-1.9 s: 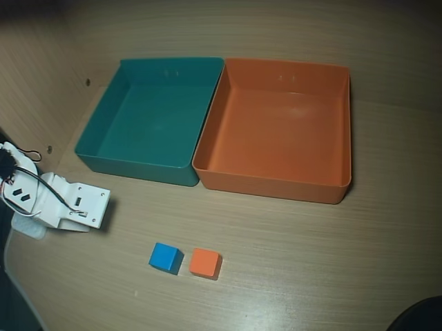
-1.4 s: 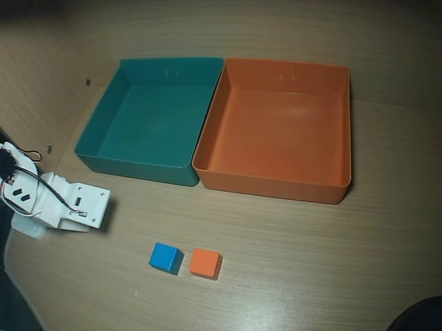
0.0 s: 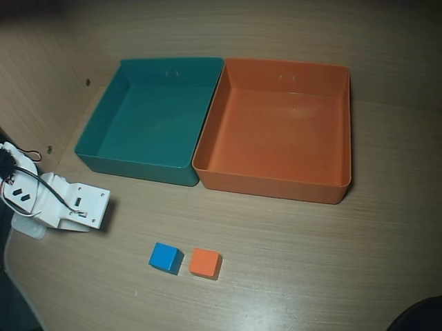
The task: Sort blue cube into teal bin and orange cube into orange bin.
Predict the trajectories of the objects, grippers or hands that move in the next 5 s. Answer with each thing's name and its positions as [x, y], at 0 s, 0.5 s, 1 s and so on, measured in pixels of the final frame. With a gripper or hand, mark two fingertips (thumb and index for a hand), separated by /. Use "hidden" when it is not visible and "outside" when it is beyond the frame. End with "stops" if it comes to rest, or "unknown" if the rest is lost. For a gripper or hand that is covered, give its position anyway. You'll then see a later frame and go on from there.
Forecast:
blue cube: [166, 259] [166, 259] [166, 259] [166, 259] [166, 259] hidden hidden hidden hidden hidden [155, 70]
gripper: [88, 232]/[88, 231] [88, 232]/[88, 231] [83, 225]/[83, 225] [74, 221]/[82, 207] [138, 247]/[157, 208] [155, 279]/[166, 243] [162, 280]/[170, 247] [163, 277]/[167, 259] [163, 278]/[168, 260] [156, 216]/[161, 195] [170, 102]/[166, 90]

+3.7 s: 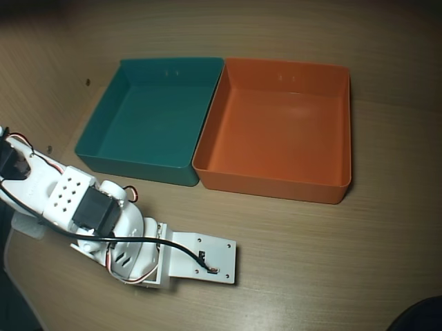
blue cube: hidden hidden hidden [155, 70] [148, 103] [163, 110] [163, 117] [162, 123] [162, 128] stops
gripper: [163, 277]/[167, 260] [159, 272]/[165, 253] [164, 168]/[167, 149] [162, 90]/[156, 81] [154, 118]/[148, 109] [167, 123]/[160, 114] [167, 123]/[154, 107] [170, 127]/[163, 118] [168, 135]/[168, 134] [181, 217]/[183, 211] [216, 264]/[229, 219]

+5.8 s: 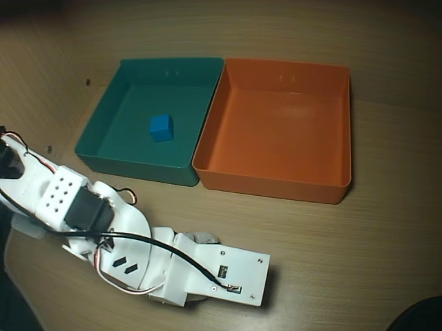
orange cube: hidden hidden hidden [229, 128] [249, 105] [258, 120] [272, 144] [278, 141] [278, 141] hidden [282, 142]
human hand: outside outside outside outside outside outside outside outside outside [251, 130]/[287, 113] [267, 135]/[285, 121]
gripper: [206, 298]/[220, 258] [207, 297]/[216, 271] [221, 278]/[227, 258] [241, 138]/[239, 121] [263, 117]/[258, 104] [272, 129]/[266, 117] [272, 127]/[259, 100] [274, 128]/[265, 108] [220, 121]/[219, 121] [178, 119]/[178, 119] [169, 112]/[169, 112]

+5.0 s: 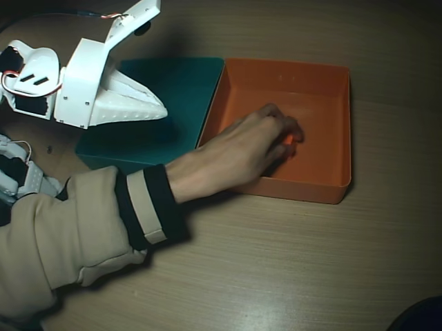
orange cube: [282, 142] [209, 290] [211, 284] [211, 284] [211, 284] [211, 284] hidden hidden hidden hidden [241, 161]
human hand: [267, 135]/[285, 121] [195, 273]/[225, 274] [192, 266]/[231, 263] outside outside outside outside outside outside outside outside
gripper: [169, 112]/[169, 112] [169, 112]/[169, 112] [169, 112]/[169, 112] [169, 112]/[169, 112] [180, 198]/[180, 198] [207, 284]/[210, 276] [202, 305]/[227, 258] [201, 306]/[225, 265] [202, 307]/[215, 284] [214, 297]/[223, 278] [243, 180]/[246, 159]

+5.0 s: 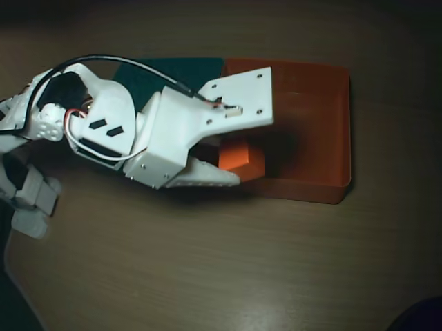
orange cube: [241, 161] [239, 91] [259, 113] [261, 131] [262, 135] stops
gripper: [243, 180]/[246, 159] [245, 108]/[241, 94] [266, 127]/[262, 114] [266, 125]/[257, 97] [267, 123]/[258, 96] [266, 123]/[266, 123] [227, 121]/[227, 121] [118, 199]/[118, 199] [107, 232]/[107, 232] [88, 231]/[89, 231] [87, 231]/[87, 230]

